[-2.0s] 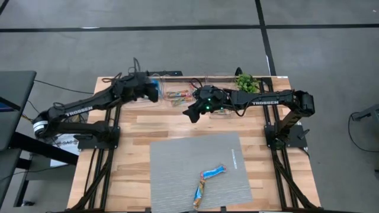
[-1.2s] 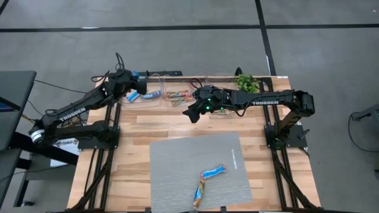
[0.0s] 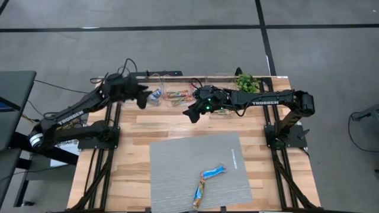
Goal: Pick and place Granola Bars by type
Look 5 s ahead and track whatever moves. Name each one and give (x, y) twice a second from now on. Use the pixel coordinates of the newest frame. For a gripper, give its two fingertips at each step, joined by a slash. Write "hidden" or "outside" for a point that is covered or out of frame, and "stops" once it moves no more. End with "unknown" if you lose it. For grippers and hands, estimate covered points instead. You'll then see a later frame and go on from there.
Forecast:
robot's left gripper: (148, 86)/(152, 90) (141, 99)/(143, 103) (140, 102)/(142, 106) (144, 103)/(146, 108) (146, 107)/(148, 113) stops
robot's right gripper: (183, 113)/(188, 108) (184, 114)/(188, 109) (187, 119)/(191, 114) (188, 121)/(193, 118) (191, 128)/(195, 124) (200, 147)/(202, 140) (216, 161)/(216, 152) (222, 170)/(218, 160) (218, 176)/(214, 167) (215, 177)/(211, 169) (212, 172)/(211, 170)

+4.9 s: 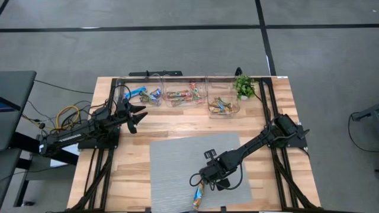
blue and red granola bar: hidden hidden hidden (186, 100) (190, 79) (190, 84) (189, 89) (189, 92) stops
robot's right gripper: (212, 172)/(211, 170) (207, 167)/(207, 166) (189, 146)/(189, 145) (179, 98)/(179, 97) (191, 76)/(192, 75) (191, 88)/(192, 87) (190, 90)/(193, 87) (183, 99)/(185, 93) (196, 154)/(193, 147) (214, 190)/(208, 183) (210, 193)/(203, 187)

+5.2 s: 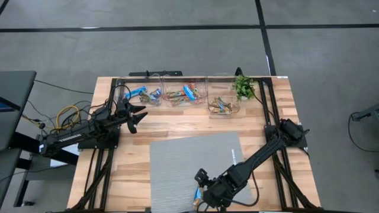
gold and blue granola bar: (199, 194) (199, 194) (198, 194) (198, 193) (195, 188) (186, 169) (183, 137) (180, 105) (194, 87) (214, 88) (224, 94)
robot's right gripper: (209, 194)/(201, 187) (206, 195)/(198, 189) (203, 192)/(195, 186) (201, 190)/(196, 186) (198, 186)/(197, 185) (187, 172)/(186, 170) (172, 139)/(172, 137) (179, 109)/(179, 108) (196, 89)/(197, 88) (216, 93)/(217, 92) (223, 94)/(224, 93)

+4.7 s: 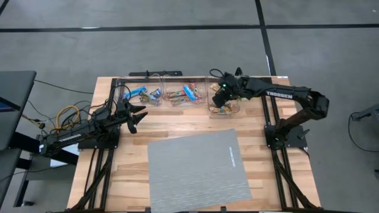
gold and blue granola bar: (221, 91) (226, 96) (229, 99) hidden (229, 99) stops
robot's right gripper: (221, 95)/(223, 94) (222, 93)/(223, 92) (216, 101)/(217, 100) (206, 125)/(206, 123) (226, 134)/(225, 132) (232, 135)/(232, 134) (234, 135)/(234, 133) (233, 127)/(233, 125) stops

